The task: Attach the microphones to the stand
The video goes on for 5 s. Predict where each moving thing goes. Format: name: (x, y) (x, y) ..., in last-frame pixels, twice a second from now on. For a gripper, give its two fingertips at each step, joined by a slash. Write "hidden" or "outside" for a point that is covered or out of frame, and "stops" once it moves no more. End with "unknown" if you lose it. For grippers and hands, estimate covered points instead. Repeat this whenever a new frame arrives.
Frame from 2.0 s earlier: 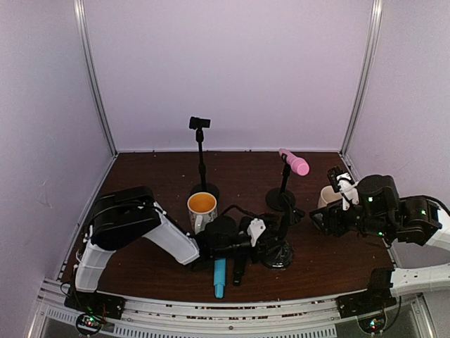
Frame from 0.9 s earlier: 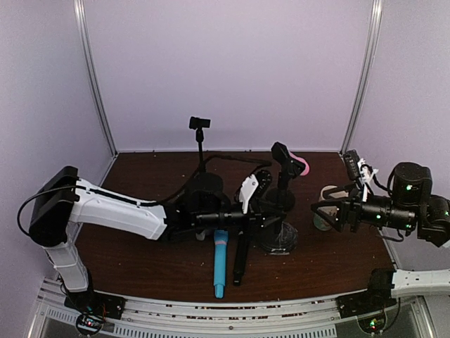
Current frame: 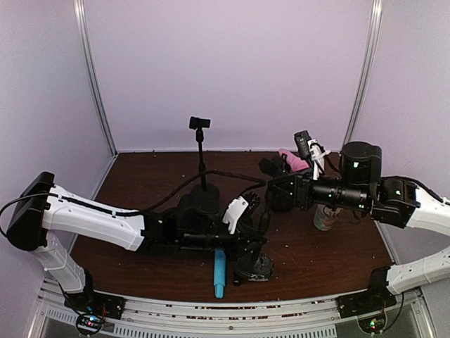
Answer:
black microphone stand with shiny base: (263, 224) (262, 213) (264, 224) (263, 217) (266, 211) (264, 209) (260, 207) (263, 209) (264, 213) (260, 216) (265, 217)
left gripper: (266, 241)/(265, 236) (262, 242)/(262, 237) (260, 254)/(259, 248) (262, 247)/(261, 242) (270, 240)/(268, 235) (268, 237)/(267, 232) (264, 235)/(263, 230) (268, 237)/(266, 232) (269, 239)/(268, 234) (264, 243)/(264, 238) (270, 246)/(268, 241)
right gripper: (268, 184)/(274, 180) (266, 157)/(271, 153) (296, 146)/(301, 142) (286, 217)/(290, 214) (261, 223)/(267, 219) (268, 224)/(273, 219) (269, 218)/(279, 211) (248, 220)/(256, 215) (260, 227)/(266, 223) (286, 210)/(291, 208) (259, 219)/(265, 216)

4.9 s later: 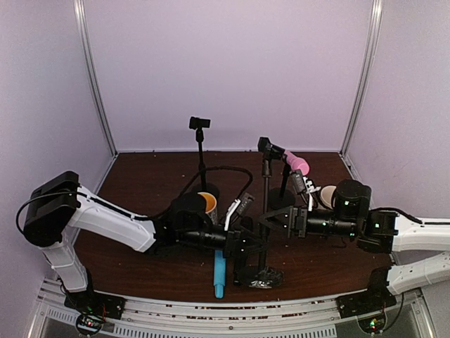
black microphone stand with shiny base: (264, 217) (269, 219) (261, 220) (262, 220) (267, 220) (260, 213) (263, 215) (270, 215) (268, 207) (262, 209) (267, 211)
left gripper: (269, 246)/(268, 241) (274, 249)/(273, 243) (266, 246)/(265, 241) (266, 248)/(265, 243) (270, 250)/(268, 245) (266, 239)/(264, 234) (268, 244)/(267, 239) (273, 243)/(272, 238) (270, 234)/(268, 229) (263, 235)/(262, 230) (266, 241)/(265, 236)
right gripper: (258, 219)/(264, 215) (265, 220)/(270, 217) (282, 218)/(287, 215) (263, 223)/(268, 220) (255, 225)/(262, 222) (279, 226)/(284, 223) (269, 225)/(275, 221) (257, 225)/(263, 221) (278, 229)/(278, 223) (277, 232)/(279, 224) (265, 229)/(270, 222)

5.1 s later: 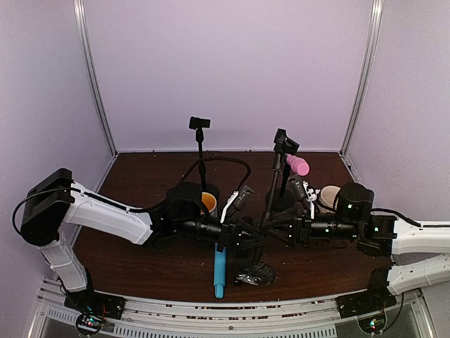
black microphone stand with shiny base: (268, 212) (268, 210) (269, 208) (269, 206) (267, 208) (264, 210) (264, 210) (262, 213) (267, 215) (270, 213) (279, 204)
left gripper: (266, 242)/(266, 237) (269, 241)/(267, 236) (271, 240)/(269, 235) (273, 239)/(271, 234) (270, 242)/(269, 237) (268, 245)/(267, 239) (266, 245)/(265, 239) (262, 248)/(261, 241) (269, 254)/(267, 248) (270, 251)/(268, 245) (270, 240)/(265, 228)
right gripper: (262, 228)/(268, 222) (261, 226)/(268, 219) (261, 223)/(268, 217) (261, 220)/(268, 214) (259, 222)/(267, 214) (257, 223)/(266, 215) (268, 217)/(277, 209) (285, 210)/(294, 202) (270, 232)/(278, 217) (262, 232)/(271, 222) (268, 219)/(278, 214)

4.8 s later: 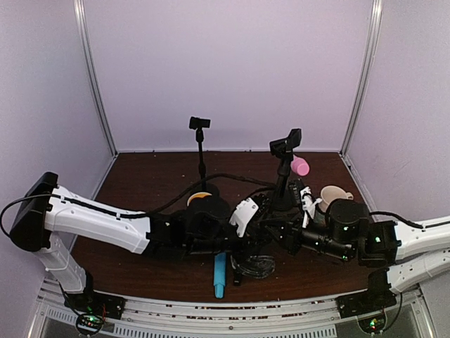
black microphone stand with shiny base: (273, 207) (293, 198) (301, 208) (286, 214) (280, 216) stops
blue microphone: (220, 261) (220, 261) (220, 261) (220, 261) (220, 261) (220, 261) (220, 261) (220, 260) (222, 259) (221, 248) (221, 236)
left gripper: (270, 241)/(268, 234) (271, 238)/(259, 216) (251, 237)/(235, 219) (240, 238)/(225, 225) (232, 239)/(216, 229) (220, 250)/(205, 243) (224, 266)/(210, 261) (228, 273)/(212, 268) (224, 273)/(213, 269) (219, 267)/(209, 263) (221, 254)/(211, 249)
right gripper: (261, 224)/(271, 218) (283, 210)/(291, 206) (291, 217)/(299, 213) (278, 225)/(287, 220) (271, 229)/(284, 222) (277, 228)/(301, 220) (281, 241)/(300, 233) (289, 239)/(308, 232) (293, 238)/(311, 233) (296, 238)/(313, 233) (287, 242)/(303, 234)

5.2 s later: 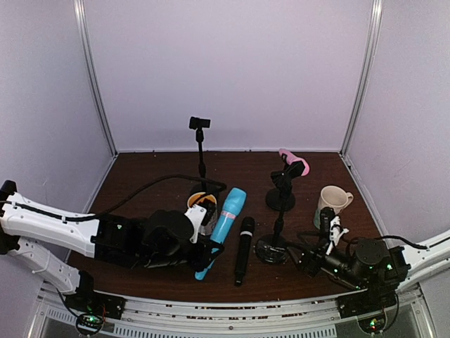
blue microphone: (221, 232) (232, 203) (248, 203) (259, 205) (251, 216) (241, 229) (238, 231) (230, 229) (227, 221) (263, 199) (346, 154)
left gripper: (223, 249)/(213, 243) (235, 228)/(226, 222) (252, 233)/(243, 226) (265, 238)/(252, 220) (266, 235)/(248, 206) (265, 228)/(246, 211) (260, 228)/(243, 217) (243, 221)/(234, 214) (240, 215)/(230, 206) (246, 210)/(230, 184) (261, 184)/(242, 159)
right gripper: (283, 244)/(297, 234) (254, 248)/(267, 232) (238, 257)/(251, 239) (236, 259)/(247, 246) (235, 268)/(244, 260) (234, 277)/(242, 270) (234, 277)/(242, 271) (232, 277)/(239, 271) (230, 270)/(237, 265) (261, 246)/(269, 241) (327, 197)/(335, 192)

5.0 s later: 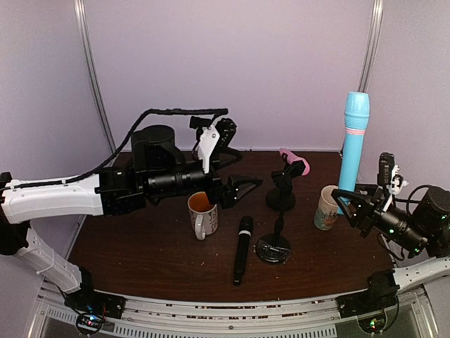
black microphone stand with shiny base: (280, 216) (280, 216) (280, 216) (280, 216) (280, 215) (281, 217) (278, 223) (277, 225) stops
blue microphone: (353, 151) (345, 149) (338, 142) (333, 137) (334, 139) (325, 151) (304, 167) (293, 171) (290, 172) (292, 173) (294, 175)
left gripper: (262, 182)/(243, 157) (292, 189)/(284, 166) (291, 190)/(283, 169) (289, 189)/(283, 172) (288, 185)/(284, 176) (286, 188)/(284, 181) (279, 194)/(279, 186) (276, 195)/(277, 186) (275, 197)/(276, 183) (270, 196)/(270, 173) (264, 189)/(260, 163)
right gripper: (332, 193)/(340, 188) (333, 184)/(342, 180) (329, 177)/(338, 173) (326, 171)/(335, 168) (325, 173)/(335, 169) (318, 185)/(328, 182) (303, 202)/(312, 198) (296, 207)/(305, 202) stops

